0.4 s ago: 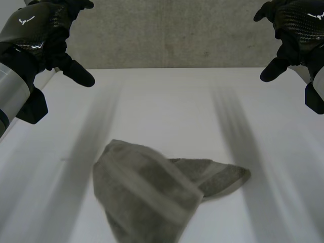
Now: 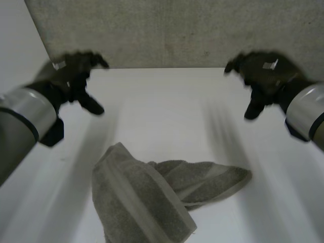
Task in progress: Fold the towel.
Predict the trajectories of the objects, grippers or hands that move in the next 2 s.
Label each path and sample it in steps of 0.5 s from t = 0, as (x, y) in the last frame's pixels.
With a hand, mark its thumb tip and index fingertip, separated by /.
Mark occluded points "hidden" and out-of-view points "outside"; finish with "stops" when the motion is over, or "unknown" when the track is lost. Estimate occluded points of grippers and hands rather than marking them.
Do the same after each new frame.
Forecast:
gray towel: (154, 194) (158, 190) (163, 162) (166, 145) (165, 145)
left hand: (102, 112)/(108, 67) (128, 169)/(139, 153) (118, 182)/(136, 153) (119, 174)/(134, 140) (130, 149)/(135, 121)
right hand: (247, 117)/(225, 73) (212, 153)/(200, 138) (224, 150)/(210, 131) (233, 151)/(219, 132) (235, 155)/(224, 138)

